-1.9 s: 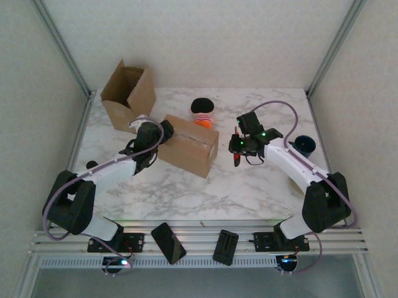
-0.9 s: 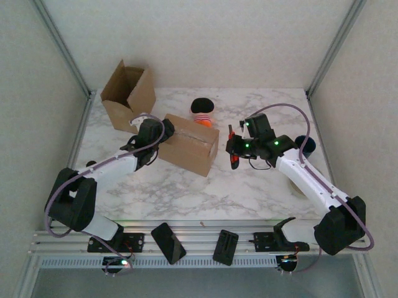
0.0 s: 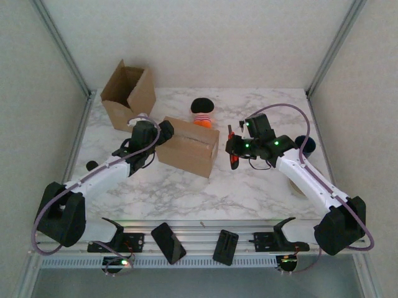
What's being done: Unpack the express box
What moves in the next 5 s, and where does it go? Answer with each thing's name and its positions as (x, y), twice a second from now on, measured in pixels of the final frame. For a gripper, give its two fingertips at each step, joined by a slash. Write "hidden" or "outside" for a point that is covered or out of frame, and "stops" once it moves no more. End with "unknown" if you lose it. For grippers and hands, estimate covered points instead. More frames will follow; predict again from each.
red and black utility knife: (233, 148) (233, 147) (232, 149) (230, 150) (229, 154) (229, 158) (228, 157) (226, 156) (224, 157) (223, 158) (222, 160)
robot's right gripper: (227, 148)/(231, 149) (227, 147)/(230, 148) (227, 149)/(230, 150) (223, 150)/(225, 151) (223, 153)/(225, 155) (223, 158)/(225, 160) (222, 157)/(224, 159) (220, 156)/(222, 158) (218, 157)/(220, 158) (216, 159)/(219, 160) (216, 160)/(218, 162)

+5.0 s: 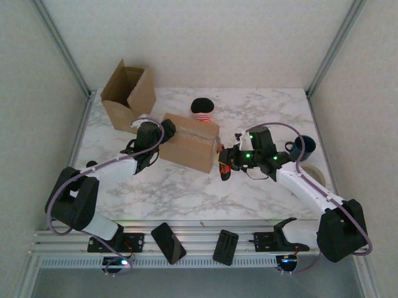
red and black utility knife: (222, 160) (221, 163) (221, 168) (220, 171) (220, 175) (234, 160) (243, 149) (239, 152) stops
robot's left gripper: (153, 135)/(169, 124) (152, 135)/(169, 124) (152, 135)/(169, 124) (152, 134)/(169, 123) (152, 134)/(169, 123) (153, 132)/(170, 122) (147, 117)/(167, 108) (138, 146)/(158, 136) (143, 172)/(160, 162) (151, 166)/(167, 156) (152, 151)/(167, 140)
robot's right gripper: (216, 160)/(218, 162) (215, 164)/(217, 165) (214, 167)/(216, 169) (213, 171)/(215, 173) (213, 174)/(215, 176) (232, 158)/(234, 160) (237, 150)/(240, 152) (236, 153)/(238, 154) (236, 151)/(253, 161) (210, 99)/(227, 102) (193, 135)/(209, 141)

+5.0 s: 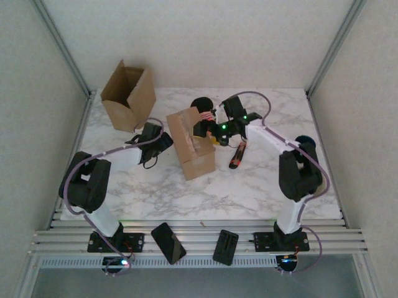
taped cardboard box: (192, 144) (189, 144) (187, 145) (186, 144) (186, 143) (184, 143) (180, 142) (180, 141) (182, 139) (186, 137) (185, 138)
brown teddy bear: hidden hidden hidden hidden hidden hidden hidden (178, 138) (181, 136) (185, 133) (185, 135)
robot's left gripper: (152, 151)/(167, 140) (150, 147)/(167, 137) (160, 118)/(185, 116) (165, 145)/(189, 150) (161, 147)/(185, 151) (165, 144)/(177, 146) (168, 143)/(168, 143) (153, 131)/(153, 131) (143, 129)/(158, 127) (163, 120)/(168, 120) (165, 124)/(166, 124)
robot's right gripper: (193, 135)/(208, 142) (193, 146)/(205, 151) (192, 144)/(203, 150) (191, 144)/(203, 149) (191, 143)/(203, 149) (190, 143)/(201, 149) (188, 143)/(198, 148) (188, 142)/(197, 147) (189, 141)/(198, 146) (192, 141)/(201, 146) (192, 142)/(205, 146)

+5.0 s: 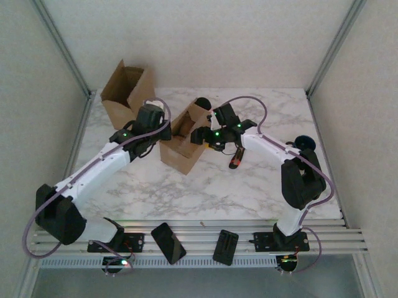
taped cardboard box: (185, 138) (184, 141) (184, 141) (184, 141) (182, 141) (178, 142) (181, 143) (181, 143) (181, 143) (187, 152) (195, 151)
brown teddy bear: (185, 135) (184, 137) (184, 138) (184, 138) (182, 139) (180, 139) (182, 140) (182, 140) (183, 140) (189, 148) (194, 153)
robot's left gripper: (165, 124)/(166, 124) (160, 118)/(178, 121) (167, 123)/(183, 130) (173, 123)/(173, 123) (169, 123)/(170, 123) (171, 129)/(171, 129) (172, 131)/(173, 131) (173, 131)/(174, 131) (171, 132)/(172, 132) (161, 123)/(179, 123) (176, 103)/(185, 106)
robot's right gripper: (192, 142)/(205, 146) (192, 142)/(205, 146) (192, 142)/(205, 146) (192, 142)/(205, 146) (199, 139)/(220, 143) (191, 137)/(213, 137) (183, 138)/(203, 139) (188, 139)/(203, 138) (202, 135)/(207, 134) (207, 138)/(207, 138) (207, 136)/(207, 136)

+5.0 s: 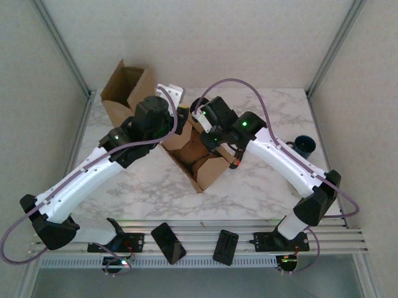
taped cardboard box: (195, 151) (198, 153) (195, 155) (198, 155) (198, 151) (201, 150) (202, 150) (195, 149) (193, 148) (189, 146) (176, 138)
brown teddy bear: (194, 153) (197, 153) (196, 154) (197, 154) (198, 151) (200, 151) (200, 150) (193, 149) (191, 147) (197, 137) (231, 96)
robot's left gripper: (176, 103)/(185, 107) (174, 131)/(194, 142) (167, 132)/(184, 140) (171, 135)/(172, 135) (171, 134)/(172, 134) (173, 135)/(173, 135) (173, 135)/(173, 135) (168, 133)/(168, 133) (164, 134)/(164, 134) (163, 127)/(164, 127) (149, 129)/(149, 129)
robot's right gripper: (207, 136)/(207, 136) (207, 136)/(207, 136) (204, 137)/(205, 137) (207, 138)/(207, 138) (208, 149)/(221, 135) (201, 158)/(201, 158) (198, 149)/(198, 149) (188, 156)/(197, 140) (187, 145)/(187, 145) (192, 144)/(192, 144) (206, 124)/(206, 124)

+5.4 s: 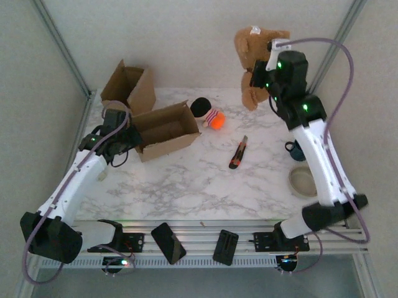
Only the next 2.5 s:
taped cardboard box: (165, 132) (158, 130) (154, 128) stops
brown teddy bear: (259, 63) (262, 96) (265, 116) stops
robot's left gripper: (135, 138)/(135, 137) (129, 140)/(133, 136) (125, 136)/(141, 121) (92, 109)/(113, 96) (84, 146)/(105, 133) (93, 149)/(114, 139)
robot's right gripper: (258, 64)/(259, 64) (253, 107)/(254, 107) (262, 114)/(266, 113) (255, 109)/(276, 108) (274, 120)/(299, 124) (268, 153)/(289, 158)

